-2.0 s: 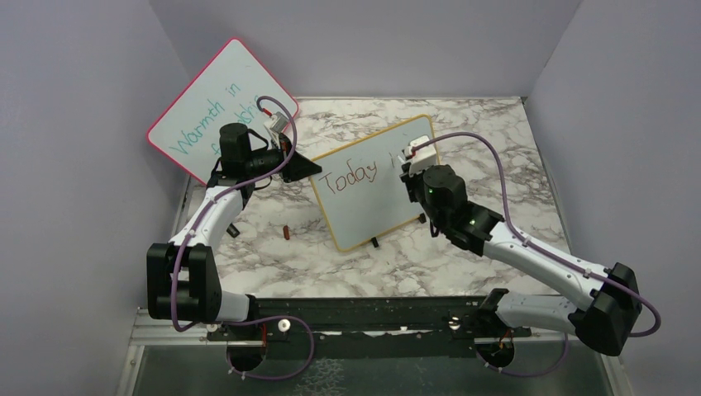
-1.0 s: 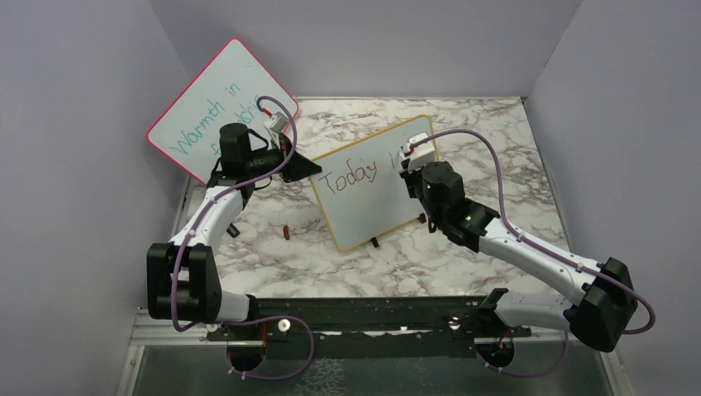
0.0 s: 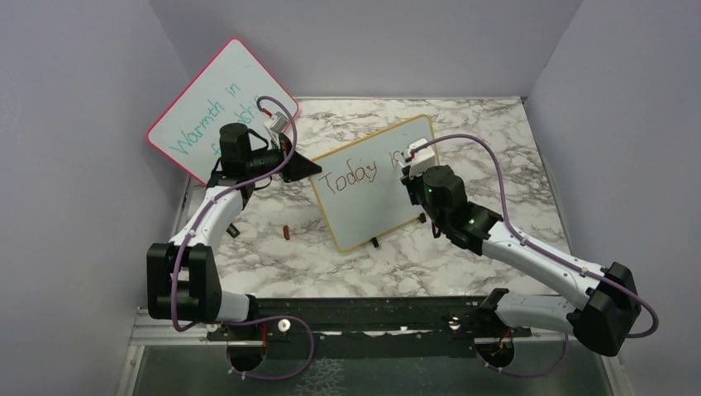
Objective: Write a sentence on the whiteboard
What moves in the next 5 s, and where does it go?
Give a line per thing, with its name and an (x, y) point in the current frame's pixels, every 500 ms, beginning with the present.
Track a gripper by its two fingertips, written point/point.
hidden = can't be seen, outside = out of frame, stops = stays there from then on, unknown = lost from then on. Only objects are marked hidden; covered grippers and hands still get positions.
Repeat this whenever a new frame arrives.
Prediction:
red marker with white barrel: (410, 166) (411, 167) (401, 183) (391, 199) (374, 214) (353, 226) (347, 228) stops
robot's right gripper: (408, 175)/(411, 173) (408, 180)/(412, 178) (411, 182)/(415, 180) (393, 201)/(396, 199) (369, 219)/(372, 216) (354, 229)/(356, 226) (348, 227)/(351, 224) (346, 227)/(348, 224) (348, 224)/(350, 221) (349, 226)/(352, 224) (353, 227)/(356, 224)

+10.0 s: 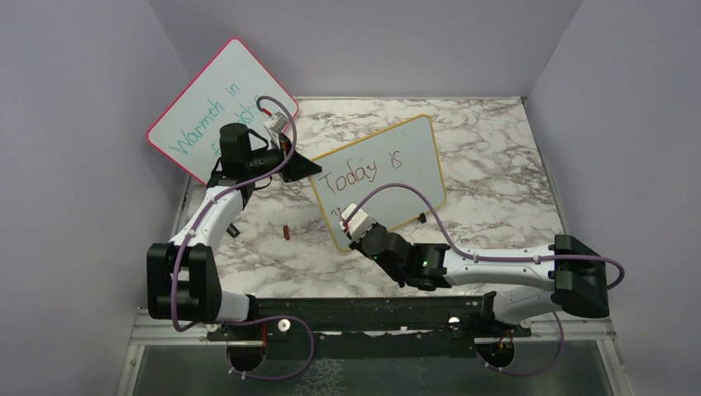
robot's right gripper: (359, 227)/(362, 224) (361, 223)/(364, 220) (359, 219)/(362, 216) (357, 221)/(360, 218) (358, 221)/(361, 218) (363, 215)/(366, 212) (362, 217)/(365, 215) (363, 221)/(366, 218) (367, 223)/(370, 221) (369, 218)/(372, 216) (368, 214)/(371, 212)

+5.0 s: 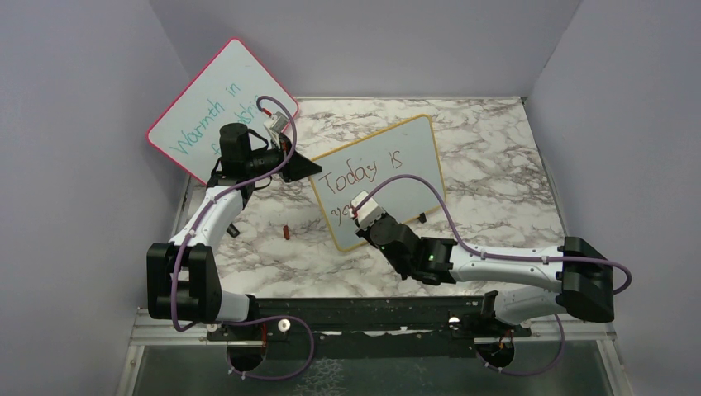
red marker with white barrel: (359, 216) (361, 216) (363, 217) (364, 218) (365, 216) (365, 213) (366, 216) (366, 216) (367, 214) (370, 212) (379, 208)
robot's right gripper: (368, 214)/(371, 212) (369, 215)/(372, 213) (370, 219)/(373, 216) (373, 221)/(375, 219) (372, 216)/(375, 213) (371, 213)/(374, 211) (374, 218)/(377, 215) (375, 220)/(378, 217) (373, 214)/(376, 211) (374, 212)/(377, 210) (382, 208)/(385, 206)

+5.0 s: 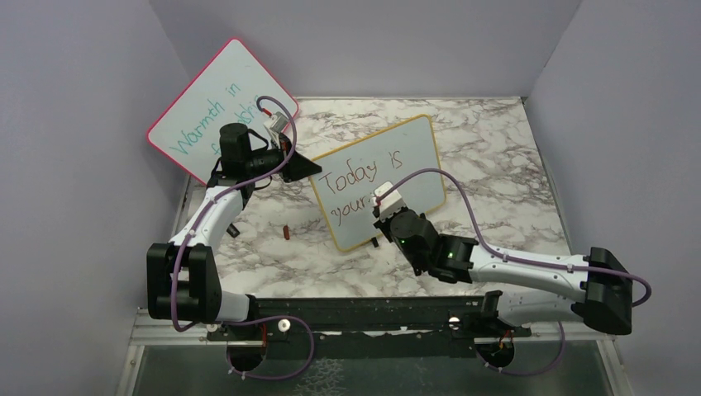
red marker with white barrel: (379, 208) (392, 205) (392, 202) (389, 202) (388, 203) (389, 205) (391, 204) stops
robot's right gripper: (382, 208)/(385, 206) (398, 207)/(401, 205) (397, 205)/(401, 203) (395, 204)/(398, 202) (392, 205)/(395, 203) (393, 210)/(396, 208) (396, 208)/(400, 206) (397, 201)/(400, 199) (396, 194)/(399, 192) (397, 197)/(400, 195) (398, 204)/(402, 202)

